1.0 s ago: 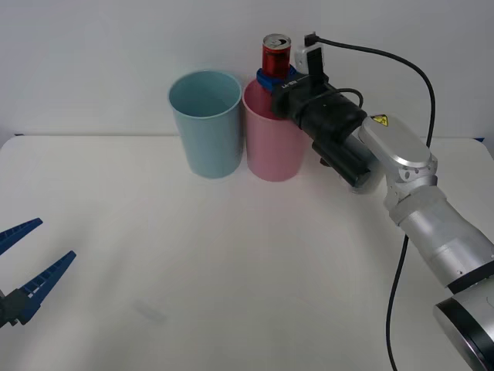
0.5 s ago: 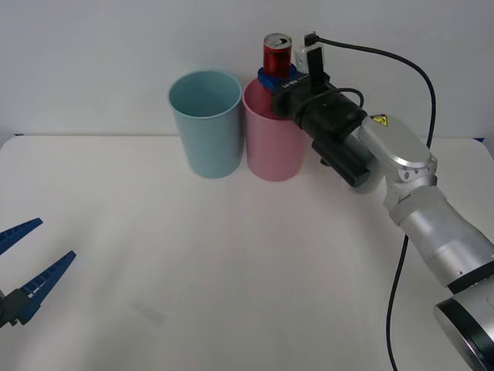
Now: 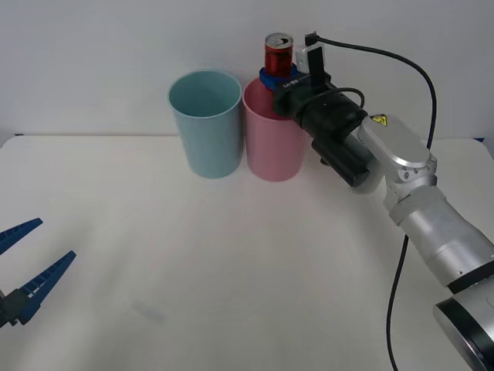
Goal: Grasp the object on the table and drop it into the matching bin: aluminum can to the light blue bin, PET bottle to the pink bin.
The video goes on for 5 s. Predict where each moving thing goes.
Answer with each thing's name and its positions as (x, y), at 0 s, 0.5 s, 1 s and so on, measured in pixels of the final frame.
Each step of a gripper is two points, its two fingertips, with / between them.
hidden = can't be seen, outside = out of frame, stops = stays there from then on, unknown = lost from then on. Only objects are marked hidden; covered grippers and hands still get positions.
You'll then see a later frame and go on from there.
red aluminum can: (278, 64) (279, 63) (279, 63) (270, 62) (240, 60) (211, 57) (195, 55) (200, 74) hidden hidden hidden
right gripper: (262, 68)/(286, 62) (263, 68)/(287, 61) (264, 68)/(287, 61) (255, 67)/(278, 60) (226, 66)/(249, 58) (198, 64)/(220, 56) (183, 63)/(204, 54) (178, 63)/(210, 51) (169, 66)/(219, 48) (179, 70)/(235, 49) (224, 98)/(275, 71)

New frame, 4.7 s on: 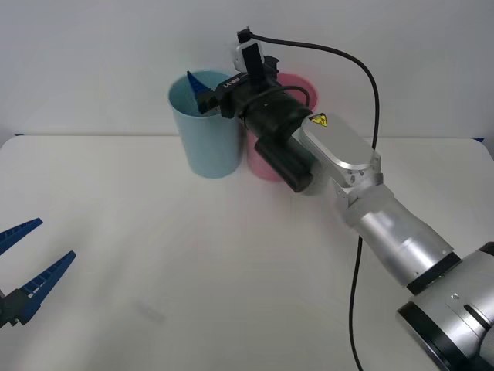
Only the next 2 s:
right gripper: (188, 71)/(243, 50) (257, 121)/(303, 89) (322, 168)/(361, 126) (376, 215)/(412, 168) (413, 257)/(445, 209)

